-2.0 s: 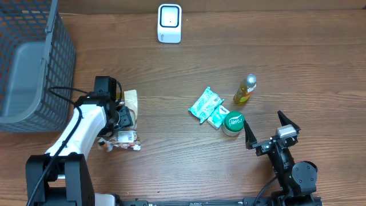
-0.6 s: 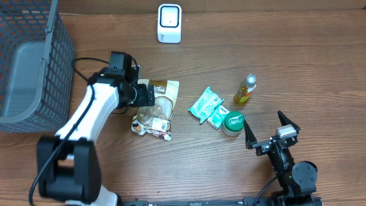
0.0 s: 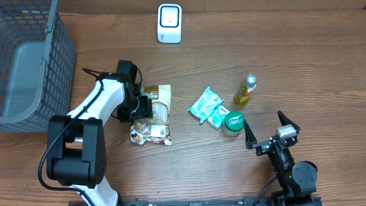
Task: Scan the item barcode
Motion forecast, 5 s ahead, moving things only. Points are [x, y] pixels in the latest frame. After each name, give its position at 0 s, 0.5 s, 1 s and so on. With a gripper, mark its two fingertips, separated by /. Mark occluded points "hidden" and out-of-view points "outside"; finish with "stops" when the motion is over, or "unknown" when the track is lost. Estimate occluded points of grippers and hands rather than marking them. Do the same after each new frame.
beige and brown snack pouch: [152, 115] [151, 115] [150, 116] [150, 116] [150, 117] [150, 114] [156, 98] [171, 90] [177, 93] [175, 94] [173, 95]
robot's left gripper: [134, 122]/[151, 118] [128, 123]/[150, 114] [130, 121]/[149, 114] [131, 120]/[149, 114] [138, 123]/[148, 119] [144, 115]/[146, 114] [146, 91]/[146, 91] [166, 92]/[166, 92] [170, 96]/[170, 96] [170, 96]/[170, 96] [165, 96]/[166, 95]

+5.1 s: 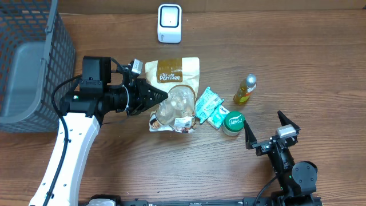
beige and brown snack pouch: [173, 95] [158, 101] [144, 108] [146, 113] [148, 118] [147, 125] [144, 133] [142, 136] [144, 134] stops
robot's left gripper: [165, 96]/[165, 96] [156, 107]/[156, 107] [139, 108]/[139, 108] [137, 126]/[147, 111] [133, 126]/[151, 117] [130, 132]/[154, 124] [125, 132]/[151, 122] [116, 127]/[143, 115] [125, 150]/[141, 130] [127, 150]/[139, 130] [134, 143]/[137, 137]

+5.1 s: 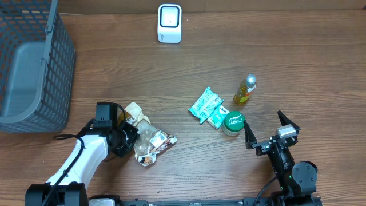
beige and brown snack pouch: [145, 134] [146, 109] hidden hidden [163, 2] [169, 4] [172, 5] [175, 8] [175, 12] [170, 33] [162, 83]
robot's left gripper: [136, 142]/[138, 138] [140, 106]/[140, 106] [139, 43]/[139, 43] outside outside outside outside [188, 11]/[188, 11] [186, 18]/[186, 19] [178, 15]/[179, 15] [165, 72]/[165, 72]

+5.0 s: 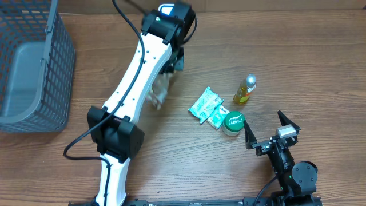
beige and brown snack pouch: [162, 83] [167, 94] [171, 105] stops
robot's left gripper: [165, 72]/[165, 72] [160, 104]/[183, 103] [158, 102]/[183, 102] [163, 71]/[193, 69] [163, 71]/[193, 68] [163, 71]/[193, 68] [156, 62]/[190, 59] [138, 62]/[177, 60] [138, 65]/[176, 63] [136, 88]/[172, 87] [131, 89]/[166, 87]

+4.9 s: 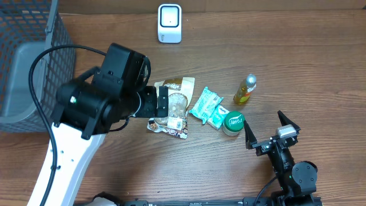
robot's left gripper: [131, 99]/[166, 98] [127, 81]/[157, 78] [124, 104]/[151, 103] [117, 118]/[142, 116] [105, 125]/[132, 122] [97, 121]/[128, 121] stops

